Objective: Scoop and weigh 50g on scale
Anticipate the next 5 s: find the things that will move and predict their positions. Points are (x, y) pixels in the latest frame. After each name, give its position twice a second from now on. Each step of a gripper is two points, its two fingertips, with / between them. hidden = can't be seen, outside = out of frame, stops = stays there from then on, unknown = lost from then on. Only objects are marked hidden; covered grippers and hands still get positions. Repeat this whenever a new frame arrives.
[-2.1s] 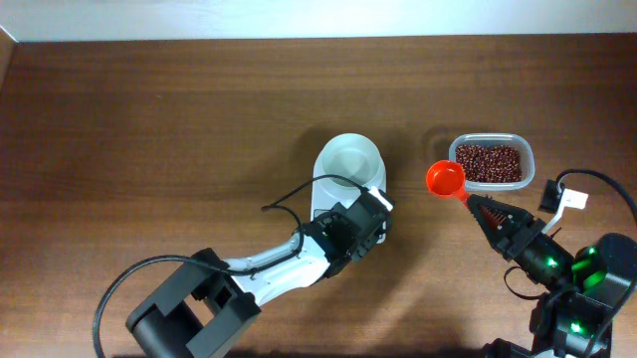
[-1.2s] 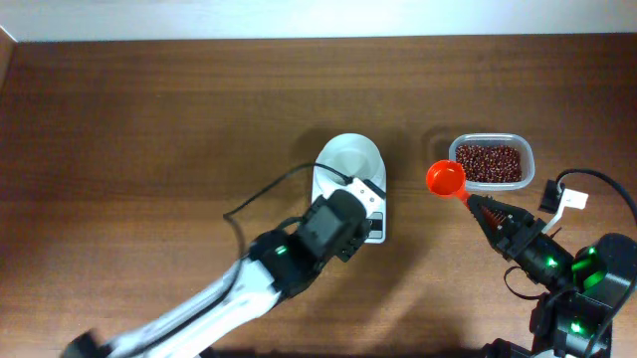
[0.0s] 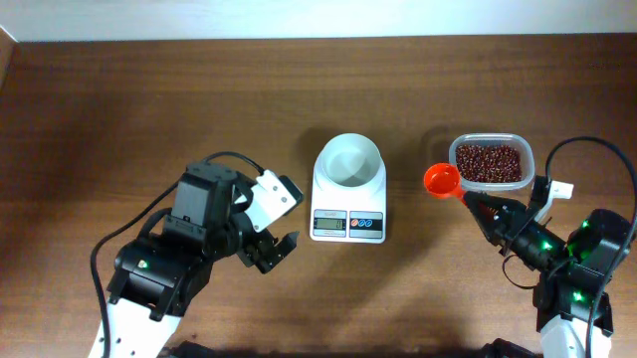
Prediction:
orange measuring scoop: (446, 183) (444, 184) (442, 185) (441, 186) (441, 186) (441, 186) (443, 184) (449, 178) (478, 161) (534, 155) hidden
robot's left gripper: (260, 189)/(296, 234) (272, 202)/(301, 251) (267, 196)/(293, 244) (265, 191)/(291, 240) (260, 189)/(288, 239) stops
robot's right gripper: (466, 196)/(466, 196) (465, 197)/(465, 197) (464, 198)/(464, 198) (463, 199)/(463, 199) (463, 199)/(463, 199) (463, 199)/(463, 199) (463, 199)/(463, 199) (466, 195)/(466, 195) (497, 178)/(497, 178) (539, 171)/(539, 172) (532, 147)/(533, 147)

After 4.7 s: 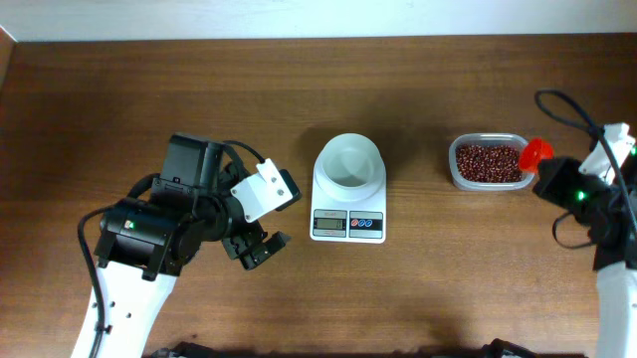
orange measuring scoop: (538, 156) hidden hidden (511, 170) (511, 170) (509, 170) (507, 170) stops
robot's right gripper: (541, 163)/(542, 163) (520, 151)/(520, 151) (511, 158)/(512, 158) (503, 160)/(503, 160) (506, 162)/(507, 162) (506, 165)/(506, 165) (504, 163)/(504, 163) (503, 165)/(503, 165) (511, 168)/(511, 168) (504, 166)/(504, 166) (509, 170)/(510, 170)

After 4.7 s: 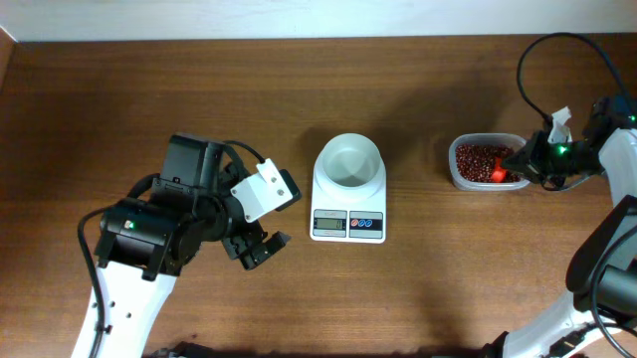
orange measuring scoop: (501, 168) (505, 168) (509, 169) (513, 169) (512, 166) (512, 164) (516, 162) (513, 156) (494, 148) (444, 142) (396, 147)
robot's right gripper: (502, 165)/(502, 166) (511, 171)/(511, 171) (524, 173)/(524, 173) (525, 169)/(525, 169) (517, 168)/(517, 168) (524, 160)/(524, 160) (533, 162)/(533, 162) (530, 157)/(530, 157) (522, 148)/(522, 149) (463, 143)/(463, 143) (400, 146)/(400, 146)

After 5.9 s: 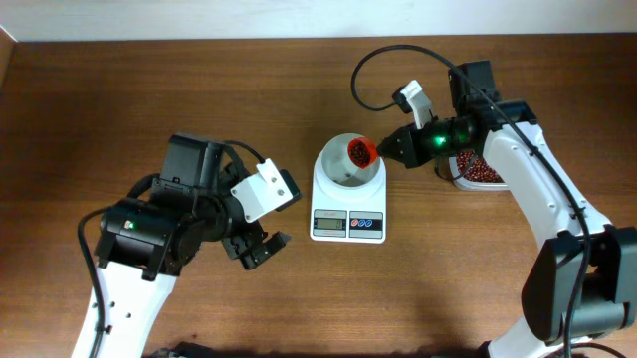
robot's right gripper: (379, 150)/(379, 150) (377, 149)/(377, 149) (377, 151)/(377, 151) (373, 150)/(373, 150) (373, 149)/(373, 149) (374, 153)/(375, 153) (372, 151)/(372, 151) stops

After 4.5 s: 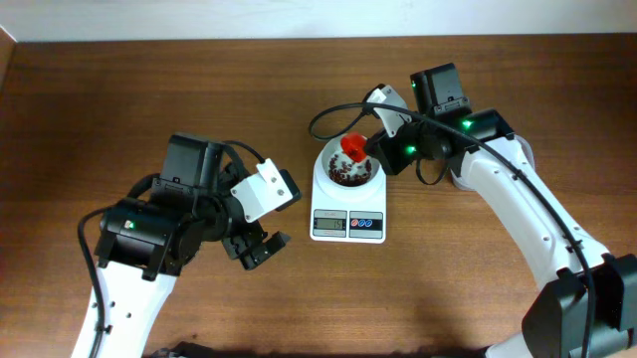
orange measuring scoop: (356, 147) (358, 148) (362, 151) (365, 153) (361, 148) (438, 128) hidden (490, 170) (480, 168) (481, 166) (489, 165)
robot's right gripper: (366, 148)/(366, 148) (367, 149)/(368, 149) (370, 153)/(370, 152) (374, 155)/(374, 155) (370, 150)/(370, 149) (442, 126)/(442, 126) (498, 151)/(499, 151) (482, 160)/(483, 160) (482, 159)/(482, 159) (480, 161)/(481, 161) (501, 161)/(501, 161)

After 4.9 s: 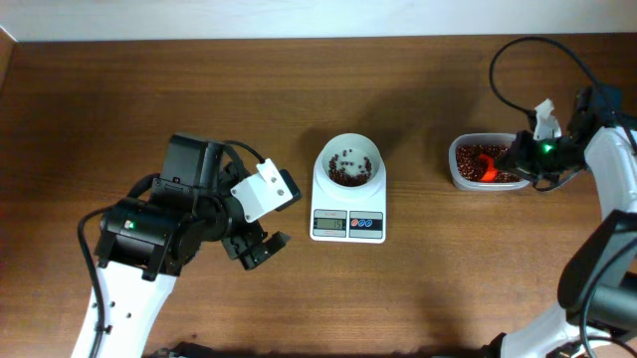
orange measuring scoop: (488, 166) (494, 160) (505, 159) (486, 155) (447, 150) (407, 145) (393, 146) (380, 147) (366, 148) (367, 143) (367, 138)
robot's right gripper: (497, 164)/(497, 164) (504, 158)/(504, 158) (524, 157)/(524, 158) (519, 153)/(520, 153) (502, 139)/(502, 139) (427, 145)/(427, 145) (389, 147)/(389, 147) (380, 148)/(380, 148) (380, 147)/(380, 146) (381, 142)/(381, 142) (380, 138)/(381, 137)

